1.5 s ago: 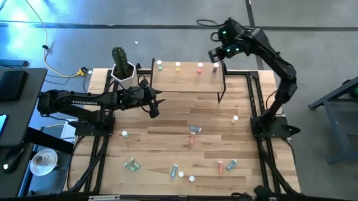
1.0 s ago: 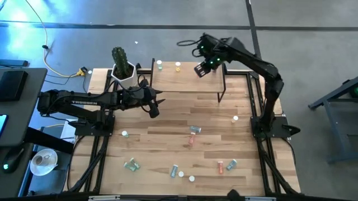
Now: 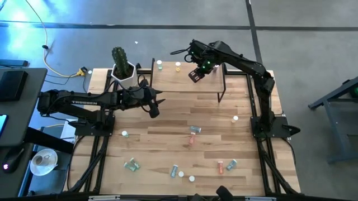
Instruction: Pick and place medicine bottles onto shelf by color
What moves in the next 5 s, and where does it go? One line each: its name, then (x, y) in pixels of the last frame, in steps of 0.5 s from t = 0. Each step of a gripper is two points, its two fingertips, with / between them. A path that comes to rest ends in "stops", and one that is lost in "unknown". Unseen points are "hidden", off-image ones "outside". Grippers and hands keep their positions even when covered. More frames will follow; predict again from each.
robot's left gripper: (163, 92)/(165, 99) (163, 92)/(165, 99) (163, 92)/(165, 99) (163, 92)/(165, 99) (161, 96)/(164, 102) (157, 113)/(159, 119) (139, 125)/(141, 131) (125, 130)/(128, 135) stops
robot's right gripper: (199, 76)/(202, 74) (199, 76)/(202, 74) (198, 76)/(202, 73) (199, 74)/(203, 71) (204, 74)/(208, 70) (209, 89)/(211, 84) (202, 103)/(204, 99) (198, 111)/(200, 106) stops

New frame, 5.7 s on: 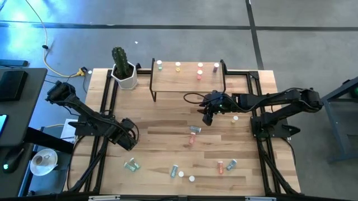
green bottle with white cap: hidden hidden (153, 92) (159, 68) hidden hidden hidden hidden hidden hidden hidden
robot's left gripper: (124, 133)/(127, 136) (137, 124)/(139, 128) (150, 87)/(152, 91) (152, 63)/(154, 67) (156, 69)/(159, 73) (156, 70)/(158, 73) (157, 72)/(159, 75) (157, 72)/(159, 75) (157, 71)/(159, 75) (156, 70)/(159, 75) (154, 70)/(157, 75)

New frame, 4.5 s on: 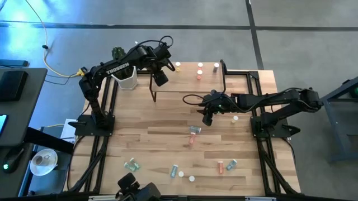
robot's left gripper: (156, 70)/(159, 75) (154, 70)/(157, 75) (152, 72)/(154, 77) (151, 86)/(153, 91) (161, 104)/(163, 109) (164, 106)/(166, 111) stops
robot's right gripper: (197, 111)/(198, 106) (197, 111)/(198, 106) (197, 114)/(198, 109) (198, 131)/(197, 126) (200, 146)/(198, 140) (198, 166)/(194, 159) (196, 179)/(191, 172) (195, 181)/(190, 175) (194, 182)/(189, 176) stops

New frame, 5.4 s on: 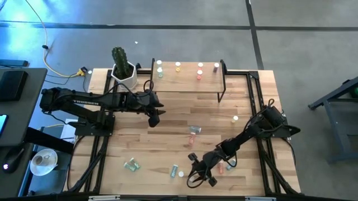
yellow bottle with white cap: (192, 179) (193, 177) (190, 137) (186, 91) (184, 68) (179, 72) (179, 74) stops
robot's right gripper: (192, 183)/(189, 178) (193, 180)/(190, 177) (187, 155)/(186, 151) (185, 88)/(186, 83) (182, 68)/(183, 64) (176, 73)/(178, 69) (176, 75)/(178, 72) (176, 75)/(178, 72) (176, 75)/(178, 70) (177, 71)/(179, 67) (181, 69)/(183, 64)

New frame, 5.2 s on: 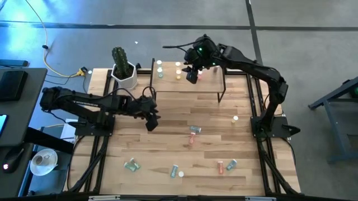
robot's left gripper: (158, 112)/(160, 117) (162, 121)/(164, 125) (163, 126)/(165, 130) (165, 139)/(166, 143) (168, 143)/(169, 148) (168, 156)/(170, 162) (170, 165)/(172, 170) (171, 166)/(173, 171) (174, 166)/(176, 172) (172, 165)/(175, 171) (171, 166)/(174, 172)
robot's right gripper: (182, 70)/(184, 65) (193, 82)/(194, 76) (199, 100)/(200, 95) (206, 111)/(208, 106) (207, 120)/(209, 114) stops

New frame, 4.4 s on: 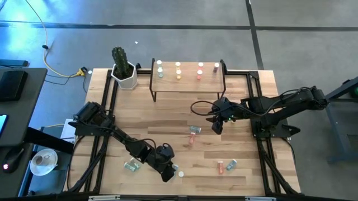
blue bottle with white cap: (174, 171) (174, 172) (173, 173) (173, 173) (173, 173) (173, 172) (172, 171) (172, 168) (175, 153) (187, 131) (196, 118)
robot's left gripper: (173, 164)/(175, 171) (171, 166)/(174, 172) (169, 166)/(172, 172) (172, 168)/(175, 174) (171, 169)/(174, 175) (170, 169)/(171, 174) (170, 170)/(170, 173) (172, 167)/(172, 170) (175, 153)/(175, 156) (189, 128)/(189, 131) (197, 117)/(198, 120)
robot's right gripper: (206, 119)/(208, 114) (206, 119)/(208, 114) (206, 119)/(208, 114) (206, 121)/(208, 116) (206, 121)/(208, 116) (206, 121)/(208, 116) (206, 121)/(208, 116) (206, 121)/(208, 116) (206, 121)/(208, 116) (204, 122)/(205, 116) (201, 122)/(201, 114)

